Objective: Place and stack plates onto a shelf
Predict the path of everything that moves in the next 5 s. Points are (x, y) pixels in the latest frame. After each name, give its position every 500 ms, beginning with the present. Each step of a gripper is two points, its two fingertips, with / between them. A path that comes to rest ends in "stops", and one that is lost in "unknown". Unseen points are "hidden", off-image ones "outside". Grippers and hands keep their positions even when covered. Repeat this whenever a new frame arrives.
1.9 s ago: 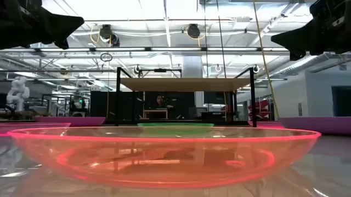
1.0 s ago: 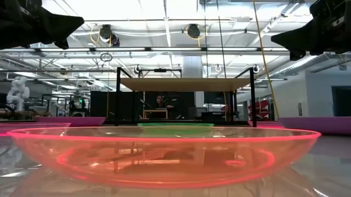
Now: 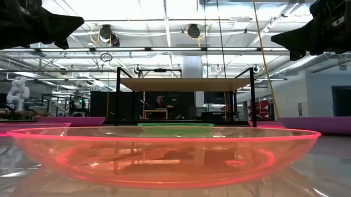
robot's right gripper: (272, 45)/(272, 45) (272, 45)/(272, 45) (272, 45)/(272, 45) (272, 45)/(272, 45) (272, 45)/(272, 45) (272, 45)/(272, 45) (272, 45)/(272, 45) (272, 45)/(272, 45) (272, 42)/(272, 42) (272, 20)/(272, 20) (258, 7)/(258, 7)

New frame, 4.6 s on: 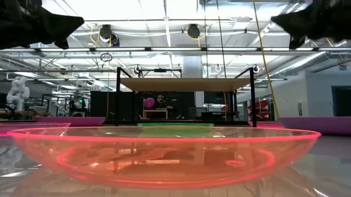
purple plate: (335, 125) (335, 125) (335, 125) (335, 125) (335, 125) (334, 125) (333, 123) (332, 123) (328, 125) (296, 113) (248, 58)
robot's right gripper: (272, 15)/(272, 15) (253, 8)/(253, 8) outside outside (289, 38)/(283, 43) (307, 85)/(297, 90) (308, 105)/(299, 107) (312, 113)/(302, 114) (314, 117)/(306, 117) (308, 109)/(308, 109) (256, 26)/(256, 26)

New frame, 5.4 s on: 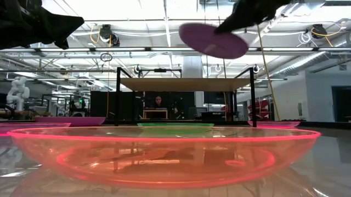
purple plate: (214, 41) (201, 41) (188, 53) (176, 65) (166, 75) stops
robot's right gripper: (217, 33)/(217, 33) (201, 30)/(201, 30) (172, 52)/(172, 52) (163, 69)/(163, 69) (161, 64)/(162, 63) (179, 11)/(180, 13) outside (248, 1)/(246, 5) (248, 13)/(246, 17) (250, 21)/(248, 25) (250, 21)/(248, 25)

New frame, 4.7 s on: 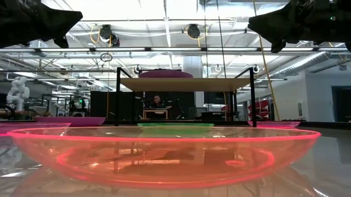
robot's left gripper: (82, 15)/(81, 14) (82, 15)/(81, 14) (82, 15)/(81, 14) (84, 10)/(83, 9) (92, 77)/(92, 77) (80, 112)/(80, 113) (75, 125)/(75, 125) (81, 117)/(82, 117) (92, 108)/(92, 108) (88, 117)/(89, 117) (85, 127)/(86, 127)

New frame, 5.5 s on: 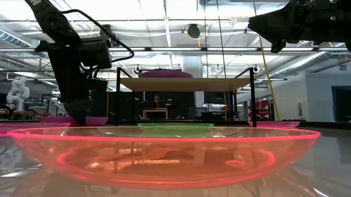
magenta plate: (73, 121) (73, 121) (73, 121) (73, 121) (75, 113) (99, 70) (150, 38) (167, 50) (166, 66) (166, 70) (166, 72)
robot's left gripper: (85, 126)/(85, 126) (97, 98)/(97, 98) (107, 57)/(107, 56) (81, 109)/(83, 113) (77, 123)/(78, 125) (105, 65)/(106, 65) (166, 14)/(166, 14) (172, 58)/(172, 59) (171, 53)/(173, 57) (175, 45)/(177, 49) (183, 35)/(187, 37)

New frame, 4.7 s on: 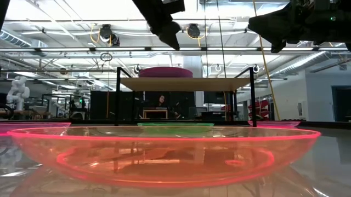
robot's left gripper: (175, 44)/(179, 48) (186, 22)/(191, 25) (165, 2)/(169, 3) (139, 14)/(144, 10) (126, 24)/(129, 17) (127, 28)/(130, 22) stops
robot's right gripper: (249, 21)/(248, 25) (249, 21)/(248, 25) (250, 21)/(248, 25) (250, 20)/(248, 24) (250, 13)/(249, 18) (248, 21)/(247, 25) outside/(243, 0) (303, 34)/(295, 43) outside outside outside

